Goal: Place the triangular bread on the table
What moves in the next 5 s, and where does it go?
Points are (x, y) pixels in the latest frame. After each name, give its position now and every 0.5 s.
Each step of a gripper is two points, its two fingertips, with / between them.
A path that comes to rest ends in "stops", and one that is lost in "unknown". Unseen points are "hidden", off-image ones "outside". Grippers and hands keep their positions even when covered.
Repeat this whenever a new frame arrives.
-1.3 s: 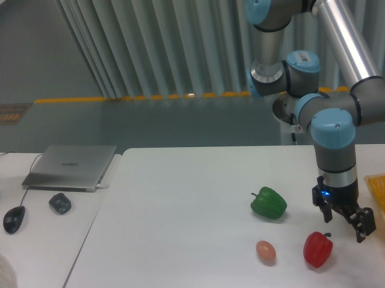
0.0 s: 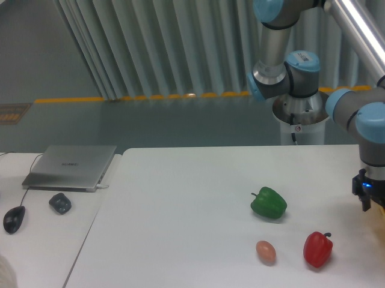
gripper: outside/(371, 211) outside outside outside outside outside outside outside outside outside outside

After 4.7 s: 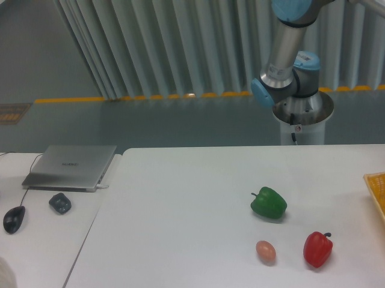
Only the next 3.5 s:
triangular bread: hidden hidden (384, 205) (345, 212) (329, 211) (324, 207) (311, 194) (321, 203)
gripper: outside outside outside (346, 197)/(346, 197) (334, 196)/(332, 195) (358, 213)/(328, 193) (362, 212)/(331, 193) outside/(348, 199)

